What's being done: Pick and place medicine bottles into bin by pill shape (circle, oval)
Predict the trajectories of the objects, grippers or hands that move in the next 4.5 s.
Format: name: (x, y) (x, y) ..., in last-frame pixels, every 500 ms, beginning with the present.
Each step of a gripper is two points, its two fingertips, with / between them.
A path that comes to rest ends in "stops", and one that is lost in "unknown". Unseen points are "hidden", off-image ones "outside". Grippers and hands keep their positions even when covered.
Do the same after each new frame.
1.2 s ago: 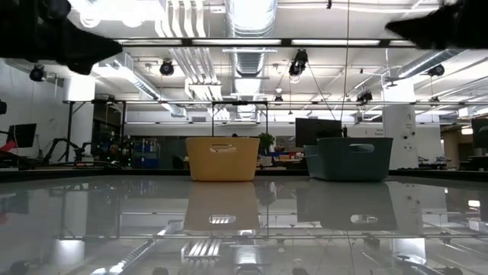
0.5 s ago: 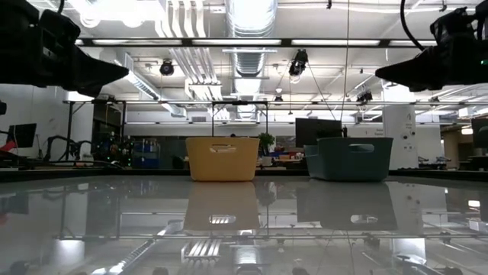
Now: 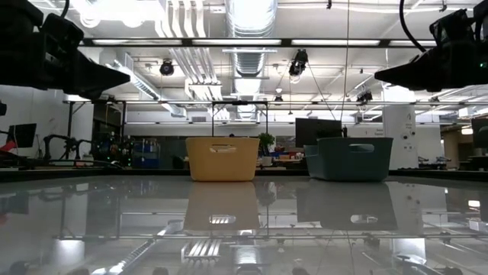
robot's left gripper: (128, 86)/(128, 86) (128, 92)/(128, 92) stops

